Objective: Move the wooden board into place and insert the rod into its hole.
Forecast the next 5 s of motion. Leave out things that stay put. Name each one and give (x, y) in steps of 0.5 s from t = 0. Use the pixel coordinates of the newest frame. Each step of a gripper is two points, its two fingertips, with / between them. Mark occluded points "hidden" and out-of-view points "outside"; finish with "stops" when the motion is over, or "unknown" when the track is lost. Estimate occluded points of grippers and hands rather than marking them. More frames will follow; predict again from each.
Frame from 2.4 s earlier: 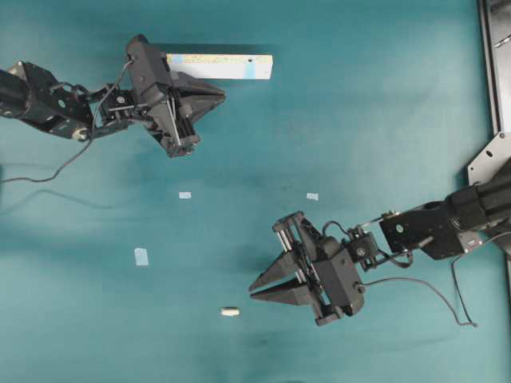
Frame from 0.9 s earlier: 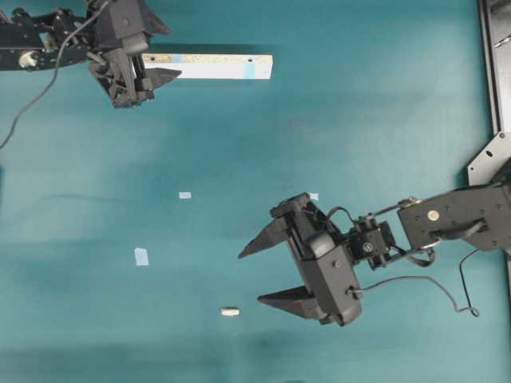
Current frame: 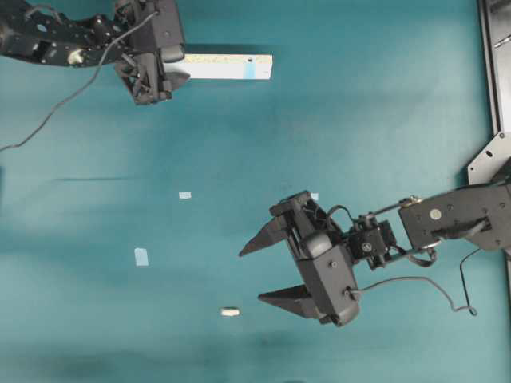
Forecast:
white wooden board: (208, 67) (208, 67) (208, 58) (240, 96) (278, 137) (314, 174) (335, 188) (347, 189) (347, 190) (346, 192) (346, 194)
robot's left gripper: (180, 32)/(191, 81) (185, 41)/(194, 80) (191, 56)/(194, 70) (214, 84)/(218, 99) (251, 140)/(253, 155) (294, 171)/(295, 186) (314, 185)/(315, 199) (326, 186)/(327, 200) (327, 187)/(328, 202) (324, 175)/(327, 215) (288, 173)/(291, 213)
robot's right gripper: (265, 310)/(243, 251) (268, 307)/(246, 249) (267, 306)/(245, 246) (263, 301)/(241, 236) (261, 301)/(239, 234) stops

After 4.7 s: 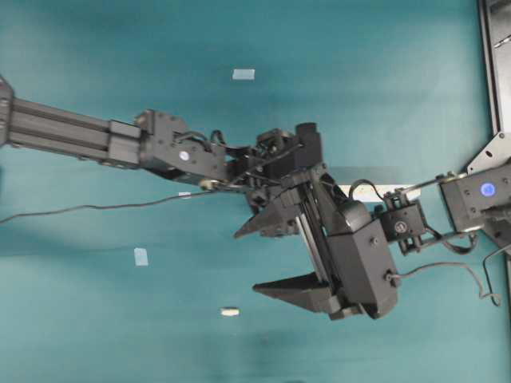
robot's left gripper: (317, 174)/(320, 214) (283, 171)/(285, 211) (284, 170)/(287, 209) (286, 169)/(289, 208) (282, 170)/(284, 209) stops
robot's right gripper: (263, 301)/(240, 231) (263, 301)/(240, 231) (256, 301)/(237, 233) (223, 335)/(223, 272) (220, 351)/(226, 294) (218, 343)/(222, 295) (220, 333)/(223, 298) (219, 329)/(222, 304) (220, 329)/(222, 305) (222, 321)/(223, 315) (213, 297)/(213, 291)

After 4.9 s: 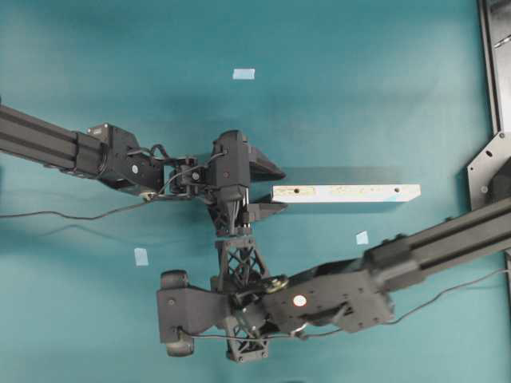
short wooden rod: hidden hidden hidden (214, 227) (269, 194) (296, 173) (321, 153) (303, 164) (292, 176) (286, 184) (286, 184)
robot's left gripper: (280, 172)/(283, 211) (280, 172)/(283, 211) (280, 172)/(283, 210) (281, 173)/(283, 211) (281, 182)/(282, 201) (281, 185)/(282, 200) stops
robot's right gripper: (217, 303)/(217, 298) (204, 282)/(204, 276) (191, 259)/(191, 252) (211, 232)/(211, 225) (280, 190)/(279, 183) (331, 144)/(331, 138) (326, 154)/(325, 149) (304, 163)/(303, 158) (296, 178)/(295, 173) (293, 182)/(293, 177) (294, 186)/(293, 181)

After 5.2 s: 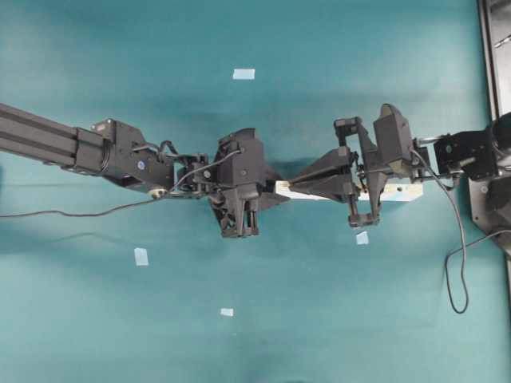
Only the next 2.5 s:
short wooden rod: (286, 184) (291, 185) (295, 185) (296, 184) (300, 184) (301, 184)
robot's right gripper: (294, 186)/(294, 181) (305, 185)/(305, 180) (306, 187)/(306, 182) (305, 187)/(305, 182) (302, 199)/(302, 170) (309, 192)/(310, 153)

